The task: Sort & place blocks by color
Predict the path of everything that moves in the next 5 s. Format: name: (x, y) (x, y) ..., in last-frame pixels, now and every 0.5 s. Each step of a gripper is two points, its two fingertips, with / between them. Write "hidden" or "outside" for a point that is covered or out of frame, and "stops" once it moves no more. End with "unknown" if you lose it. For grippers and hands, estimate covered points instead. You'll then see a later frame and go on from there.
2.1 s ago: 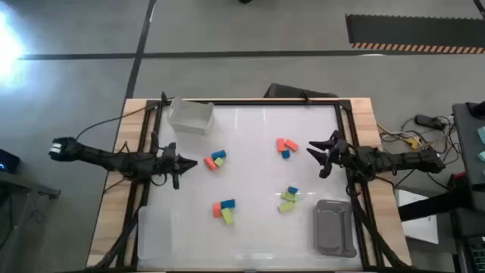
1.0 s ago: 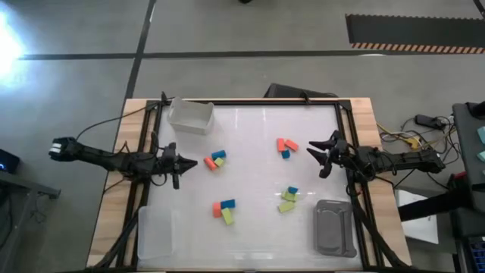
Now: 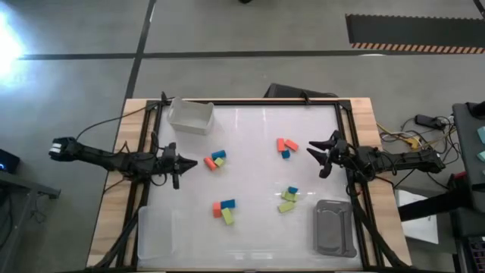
robot's left gripper: (198, 164)/(198, 164) (199, 160)/(199, 160) (189, 145)/(189, 145) (191, 132)/(191, 132) (215, 146)/(215, 146) (226, 158)/(226, 158) (226, 153)/(226, 153) (223, 154)/(223, 155) (220, 151)/(224, 157) stops
robot's right gripper: (303, 152)/(305, 147) (306, 144)/(308, 139) (311, 135)/(311, 134) (319, 122)/(319, 119) (317, 115)/(319, 111) (317, 116)/(319, 113) stops

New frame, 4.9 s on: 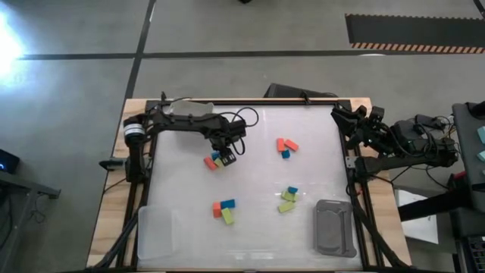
blue block: (218, 155) (218, 155) (217, 155) hidden hidden (194, 118) (193, 115) stops
robot's left gripper: (220, 148)/(224, 155) (220, 150)/(223, 156) (220, 152)/(222, 156) (221, 146)/(224, 151) (207, 129)/(208, 135) (194, 111)/(192, 116) (192, 108)/(191, 113) (192, 110)/(191, 114) stops

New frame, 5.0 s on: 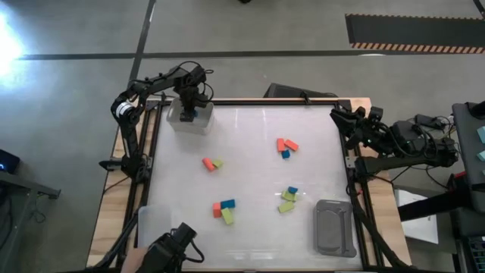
robot's left gripper: (192, 112)/(191, 117) (191, 110)/(190, 117) (193, 98)/(195, 106) (212, 92)/(217, 99) (232, 107)/(236, 114) (239, 114)/(243, 121) (242, 108)/(245, 115) stops
robot's right gripper: (315, 119)/(317, 116) (315, 119)/(317, 116) (314, 119)/(316, 116) (302, 124)/(303, 122) (297, 123)/(300, 121) (292, 125)/(296, 122) (293, 128)/(296, 126) (298, 129)/(301, 127) (297, 131)/(303, 127) (293, 138)/(299, 134) (291, 146)/(297, 140)

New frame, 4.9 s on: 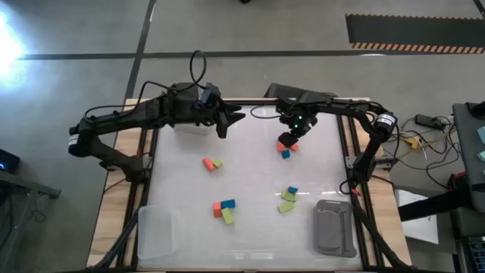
orange rectangular block: (292, 145) (292, 145) (292, 145) (291, 144) (291, 139) (293, 133) hidden hidden hidden (327, 218) (328, 218)
robot's left gripper: (241, 108)/(245, 114) (241, 108)/(245, 114) (241, 108)/(245, 114) (241, 108)/(245, 114) (241, 108)/(245, 114) (238, 115)/(242, 122) (227, 114)/(229, 120) stops
robot's right gripper: (291, 145)/(297, 139) (293, 148)/(299, 143) (293, 153)/(298, 148) (293, 152)/(296, 149) (293, 147)/(297, 144) (294, 143)/(299, 141) (301, 189)/(306, 188) (325, 229)/(331, 228) (333, 230)/(339, 229) (327, 231)/(333, 230) (329, 227)/(335, 226)

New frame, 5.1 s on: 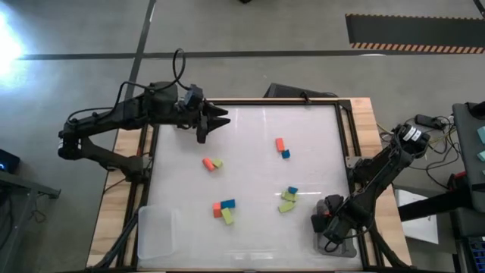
robot's left gripper: (228, 113)/(231, 120) (229, 114)/(232, 121) (230, 127)/(233, 132) (222, 154)/(227, 158) (216, 163)/(221, 168) (214, 158)/(219, 164) (216, 159)/(221, 164) (213, 162)/(216, 166) (217, 159)/(220, 163) (212, 163)/(216, 166) (164, 224)/(169, 227)
robot's right gripper: (329, 227)/(335, 226) (330, 230)/(339, 229) (327, 232)/(335, 231) (311, 206)/(315, 204) (303, 192)/(307, 189) (302, 190)/(306, 187) (302, 190)/(306, 187) (302, 190)/(306, 187) (299, 183)/(304, 180) (290, 156)/(295, 154) (288, 147)/(293, 144)

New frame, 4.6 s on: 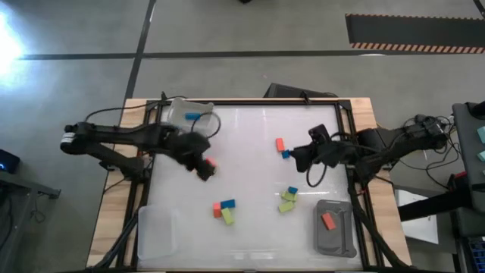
green cube: (212, 171) hidden hidden hidden hidden hidden hidden hidden (160, 220) stops
robot's left gripper: (208, 174)/(211, 176) (157, 226)/(163, 229) (151, 220)/(157, 224) (153, 221)/(159, 225) (152, 221)/(160, 228) (151, 230)/(159, 238) (175, 216)/(178, 223) (187, 199)/(189, 209) (189, 193)/(192, 204) stops
robot's right gripper: (289, 153)/(293, 150) (288, 147)/(293, 144) (288, 147)/(293, 144) (288, 147)/(293, 144) (288, 149)/(293, 146) (279, 162)/(282, 159) (255, 177)/(257, 171) (242, 186)/(244, 179) (230, 193)/(232, 184) (232, 205)/(232, 192) (233, 208)/(233, 197)

